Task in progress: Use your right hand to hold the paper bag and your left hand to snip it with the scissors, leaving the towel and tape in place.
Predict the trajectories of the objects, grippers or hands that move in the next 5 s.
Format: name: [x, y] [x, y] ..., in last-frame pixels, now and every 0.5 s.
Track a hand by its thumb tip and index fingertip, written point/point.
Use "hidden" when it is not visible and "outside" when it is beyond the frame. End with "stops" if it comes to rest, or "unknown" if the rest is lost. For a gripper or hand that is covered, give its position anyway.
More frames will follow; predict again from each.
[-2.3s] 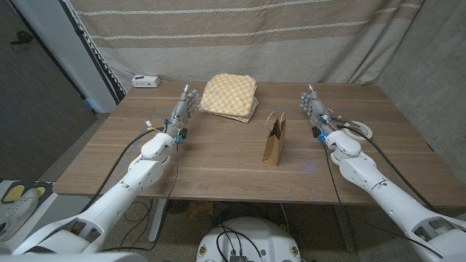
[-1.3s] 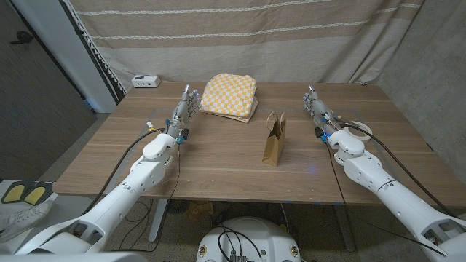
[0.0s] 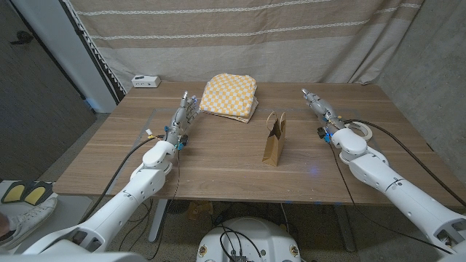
right robot hand: [302, 90]/[305, 95] [300, 91]/[307, 92] [300, 94]/[310, 91] [301, 97]/[313, 90] [303, 99]/[315, 91] [306, 102]/[317, 93] [309, 106]/[319, 95] [311, 107]/[321, 95] [314, 109]/[324, 95] [316, 111]/[326, 97] [318, 113]/[327, 99]

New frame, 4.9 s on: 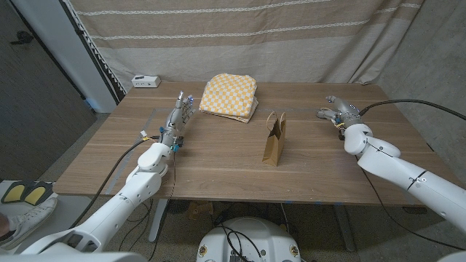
right robot hand: [317, 112]/[326, 98] [320, 114]/[330, 100] [322, 116]/[332, 102] [324, 119]/[335, 103] [327, 119]/[337, 104] [329, 121]/[339, 106] [330, 122]/[340, 107] [331, 122]/[340, 108] stops

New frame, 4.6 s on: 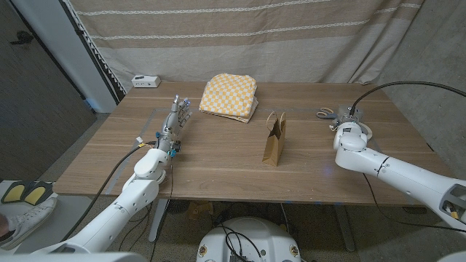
grey and yellow scissors: [334, 116] [334, 116] [334, 116] [334, 117] [334, 117] [334, 117] [334, 117] [333, 117] [332, 114] [333, 107] [332, 102]
right robot hand: [333, 122]/[340, 110] [334, 123]/[341, 111] [335, 123]/[341, 113] [337, 123]/[342, 114] [338, 123]/[342, 115] [340, 123]/[343, 117] [341, 123]/[343, 117] [342, 123]/[344, 118] [342, 119]/[344, 115] [341, 113]/[344, 109] [339, 108]/[343, 104]

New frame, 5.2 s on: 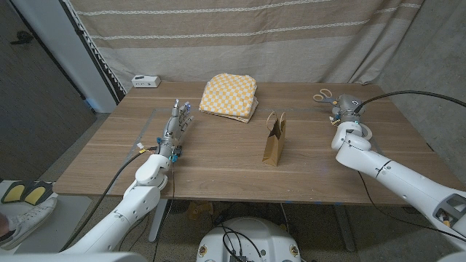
grey and yellow scissors: [331, 100] [322, 108] [321, 108] [320, 108] [320, 108] [320, 108] [321, 108] [322, 108] [323, 107] [325, 105] [326, 100]
right robot hand: [338, 106]/[341, 102] [328, 111]/[329, 102] [328, 112]/[329, 101] [327, 113]/[329, 100] [328, 114]/[331, 103] [328, 114]/[331, 105] [328, 114]/[331, 106] [329, 114]/[331, 107] [330, 112]/[331, 106] [331, 108]/[333, 102] [333, 103]/[335, 98]

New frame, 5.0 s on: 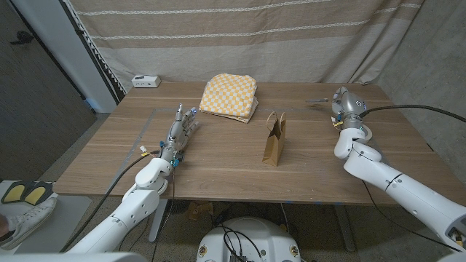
grey and yellow scissors: [326, 100] [326, 95] [325, 90] [326, 84] [327, 78] [328, 72] [328, 69] [325, 69] [318, 69] [312, 71] [306, 73]
left robot hand: [181, 103]/[194, 108] [182, 102]/[194, 106] [181, 99]/[194, 104] [185, 96]/[197, 102] [189, 93]/[201, 99] [193, 90]/[205, 97] [195, 88]/[207, 94] [197, 86]/[209, 92] [198, 85]/[211, 91] [201, 84]/[211, 89] [206, 85]/[212, 87]
right robot hand: [333, 103]/[335, 98] [333, 99]/[336, 94] [333, 93]/[336, 88] [338, 89]/[340, 83] [341, 83]/[343, 78] [343, 76]/[346, 72] [343, 74]/[346, 70] [341, 74]/[344, 69] [336, 74]/[339, 69] [331, 75]/[334, 70] [325, 77]/[328, 72]

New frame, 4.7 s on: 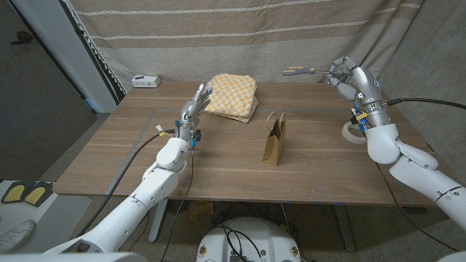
grey and yellow scissors: [310, 71] [304, 75] [298, 78] [290, 82] [282, 85] [277, 86] [271, 88] [270, 91] stops
left robot hand: [202, 84]/[211, 88] [208, 86]/[212, 86] [214, 87]/[213, 83] [220, 88]/[218, 83] [224, 87]/[221, 81] [228, 87]/[224, 81] [233, 88]/[226, 79] [237, 89]/[230, 78] [240, 90]/[233, 78] [243, 91]/[237, 78] [249, 94]/[243, 77]
right robot hand: [328, 76]/[331, 71] [323, 78]/[326, 73] [318, 81]/[320, 75] [311, 83]/[313, 78] [304, 85]/[306, 79] [298, 85]/[300, 79] [293, 86]/[295, 80] [290, 88]/[292, 83] stops

